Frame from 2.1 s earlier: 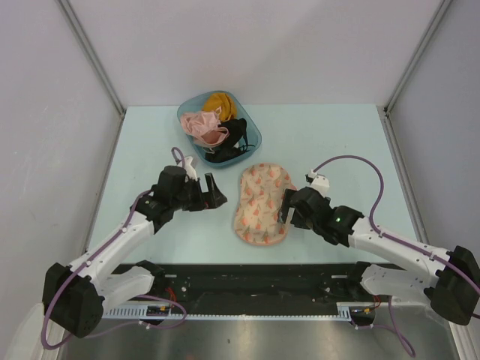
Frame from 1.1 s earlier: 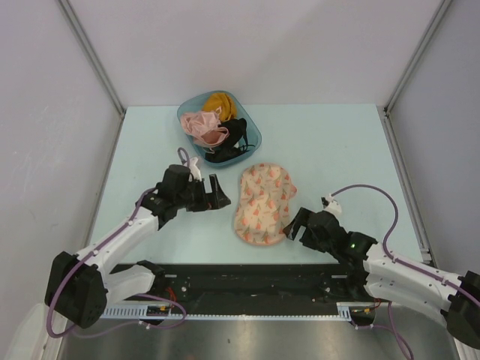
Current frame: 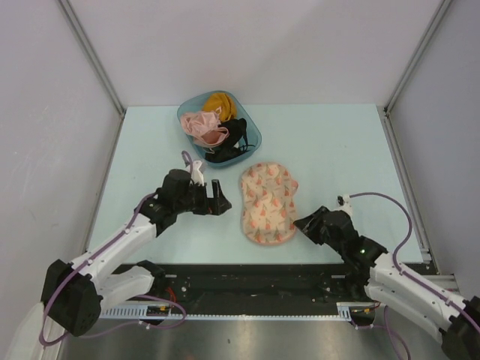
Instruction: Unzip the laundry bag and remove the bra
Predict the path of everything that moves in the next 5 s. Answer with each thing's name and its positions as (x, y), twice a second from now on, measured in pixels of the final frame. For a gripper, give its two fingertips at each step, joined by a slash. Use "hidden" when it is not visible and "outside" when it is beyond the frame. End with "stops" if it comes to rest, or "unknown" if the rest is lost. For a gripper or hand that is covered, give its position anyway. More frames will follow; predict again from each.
peach patterned laundry bag: (269, 203) (269, 203) (270, 203) (271, 200) (271, 191) (270, 194) (272, 204) (269, 205) (268, 204) (269, 199) (273, 196)
robot's left gripper: (210, 203)/(230, 205) (230, 221)/(248, 225) (240, 222)/(254, 223) (252, 218)/(252, 218) (258, 203)/(258, 203) (257, 210)/(262, 209) (246, 230)/(267, 229) (229, 229)/(249, 225) (229, 227)/(249, 223) (233, 227)/(252, 224) (238, 224)/(250, 215)
robot's right gripper: (295, 222)/(299, 225) (297, 230)/(307, 237) (293, 229)/(301, 235) (290, 230)/(298, 235) (260, 231)/(271, 233) (270, 223)/(285, 228) (309, 226)/(324, 235) (298, 230)/(311, 242) (286, 230)/(293, 238) (289, 221)/(289, 221) (292, 221)/(292, 221)

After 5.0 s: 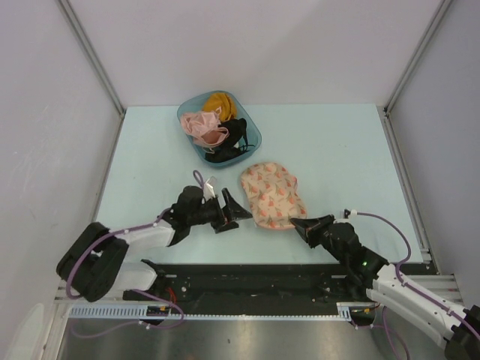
peach patterned laundry bag: (273, 196) (274, 196) (273, 196) (265, 194) (260, 191) (258, 188) (254, 186) (249, 190) (249, 191) (250, 192) (254, 194)
robot's left gripper: (239, 224)/(251, 215) (255, 215)/(261, 205) (262, 201)/(262, 201) (253, 195)/(253, 195) (252, 193)/(252, 193) (249, 194)/(249, 194) (250, 195)/(250, 195) (248, 195)/(248, 195) (247, 198)/(247, 198) stops
robot's right gripper: (292, 221)/(292, 221) (294, 222)/(294, 222) (298, 218)/(300, 228) (300, 200)/(308, 208) (255, 222)/(268, 224) (244, 217)/(257, 219) (238, 219)/(254, 220) (236, 217)/(255, 218) (239, 211)/(255, 212) (249, 211)/(257, 212) (258, 211)/(258, 211)

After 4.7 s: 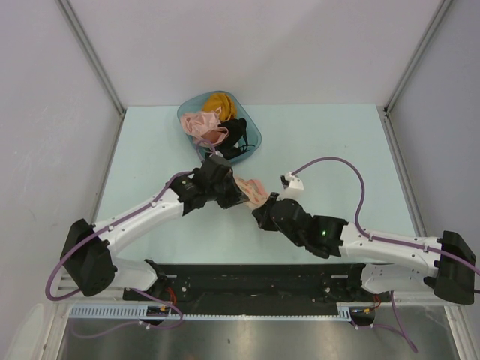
peach patterned laundry bag: (251, 193) (257, 195) (276, 197) (276, 196) (269, 191) (266, 190) (265, 190) (275, 192) (307, 200) stops
robot's left gripper: (247, 199)/(247, 199) (249, 198)/(249, 198) (266, 193)/(266, 193) (274, 178)/(295, 179) (241, 203)/(261, 199) (245, 228)/(261, 215) (259, 221)/(259, 221) (260, 217)/(260, 217) (265, 202)/(282, 197) (251, 216)/(269, 209) (265, 227)/(281, 216)
robot's right gripper: (254, 211)/(254, 211) (269, 209)/(269, 209) (297, 219)/(297, 219) (293, 222)/(293, 222) (278, 220)/(278, 220) (272, 222)/(272, 222) (270, 224)/(270, 224) (301, 224)/(301, 224) (288, 236)/(288, 236) (285, 229)/(285, 229) (284, 229)/(284, 229)

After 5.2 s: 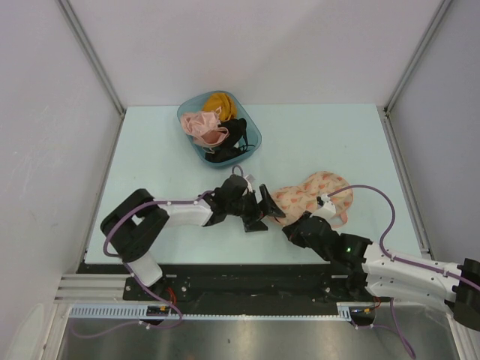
peach patterned laundry bag: (311, 199) (310, 200) (303, 204) (292, 204) (293, 204) (293, 207) (294, 205) (295, 205) (296, 205) (294, 204) (291, 201)
robot's left gripper: (269, 227)/(285, 215) (280, 218)/(280, 218) (272, 209)/(272, 209) (249, 191)/(249, 191) (250, 183)/(270, 177) (253, 219)/(272, 212) (260, 225)/(277, 213) (273, 223)/(289, 212) (282, 229)/(298, 218) (292, 230)/(301, 224) (291, 220)/(291, 220)
robot's right gripper: (284, 228)/(284, 228) (288, 229)/(288, 229) (306, 233)/(306, 233) (315, 235)/(315, 235) (311, 237)/(311, 237) (307, 233)/(307, 233) (307, 232)/(307, 232) (307, 233)/(307, 233) (306, 232)/(306, 232) (303, 232)/(303, 232) (315, 235)/(315, 235)

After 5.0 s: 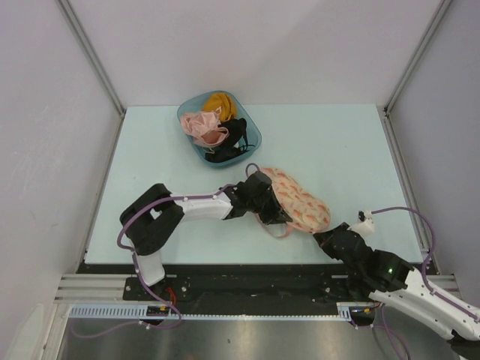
peach patterned laundry bag: (291, 201) (287, 201) (279, 204) (275, 205) (278, 214) (280, 215) (278, 215) (279, 215) (279, 215) (280, 214) (282, 209)
robot's left gripper: (290, 219)/(290, 219) (284, 212)/(284, 212) (278, 208)/(278, 208) (274, 208)/(274, 208) (286, 225)/(286, 225) (264, 196)/(282, 200) (218, 184)/(237, 184) (210, 189)/(229, 186) (213, 195)/(231, 192) (217, 204)/(234, 200) (232, 211)/(247, 210)
robot's right gripper: (316, 235)/(316, 235) (322, 231)/(322, 231) (322, 222)/(322, 222) (319, 210)/(319, 210) (324, 213)/(336, 221) (305, 215)/(319, 220) (264, 219)/(283, 214) (255, 227)/(267, 222) (262, 224)/(262, 224) (276, 188)/(276, 188) (294, 185)/(294, 185)

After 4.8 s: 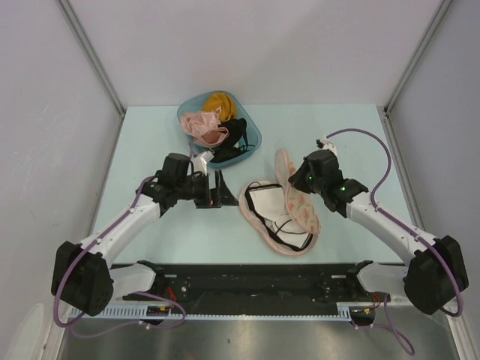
white bra with black straps: (279, 218) (280, 218) (281, 218) (283, 218) (278, 181) (240, 96) (225, 76) (220, 76) (208, 63) (216, 94) (223, 119)
robot's left gripper: (222, 205)/(238, 203) (242, 214)/(259, 210) (248, 204)/(264, 197) (257, 209)/(268, 204) (264, 182)/(264, 182) (227, 69)/(227, 69) (215, 56)/(215, 56) (216, 63)/(216, 63) (201, 38)/(201, 38) (211, 122)/(211, 122) (214, 126)/(225, 120)
robot's right gripper: (290, 179)/(290, 179) (295, 187)/(295, 187) (301, 186)/(301, 186) (302, 189)/(302, 189) (305, 192)/(305, 192) (305, 195)/(305, 195) (304, 196)/(304, 196) stops

